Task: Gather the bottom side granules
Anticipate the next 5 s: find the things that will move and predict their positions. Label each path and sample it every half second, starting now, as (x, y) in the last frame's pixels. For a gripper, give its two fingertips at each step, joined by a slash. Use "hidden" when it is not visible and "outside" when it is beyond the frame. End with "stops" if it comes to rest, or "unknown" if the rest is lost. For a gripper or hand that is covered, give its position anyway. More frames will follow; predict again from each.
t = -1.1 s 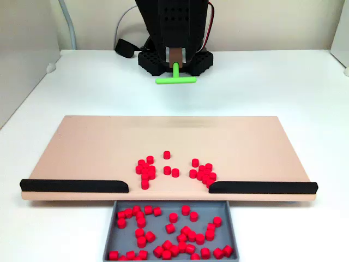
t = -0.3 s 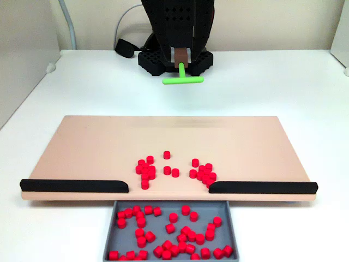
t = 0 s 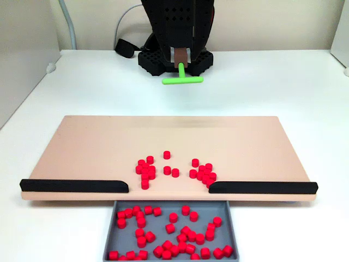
green T-shaped sweeper with brown handle: (182, 68) (181, 68) (180, 71) (180, 76) (177, 81) (171, 115) (172, 129) (172, 134) (171, 142) (171, 147) (174, 133)
red cylindrical granule: (167, 155) (167, 155) (167, 155) (167, 155) (167, 155) (167, 155) (167, 155) (167, 156) (165, 163) (162, 170) (162, 170)
black robot gripper: (170, 61)/(191, 60) (170, 61)/(191, 60) (170, 63)/(190, 63) (170, 68)/(190, 67) (166, 72)/(187, 72) (161, 104)/(182, 104) (161, 118)/(182, 118) (161, 123)/(182, 123) (160, 131)/(182, 131) (161, 136)/(183, 136) (164, 122)/(186, 122)

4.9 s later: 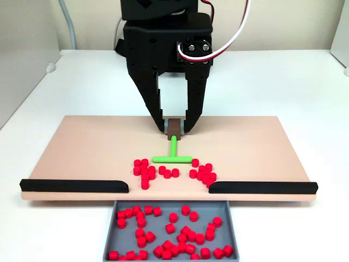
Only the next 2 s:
green T-shaped sweeper with brown handle: (173, 143) (178, 94) (174, 75) (176, 76) (177, 78)
black robot gripper: (164, 131)/(185, 131) (167, 85)/(189, 85) (164, 68)/(185, 68) (165, 69)/(186, 69) (166, 71)/(188, 70)

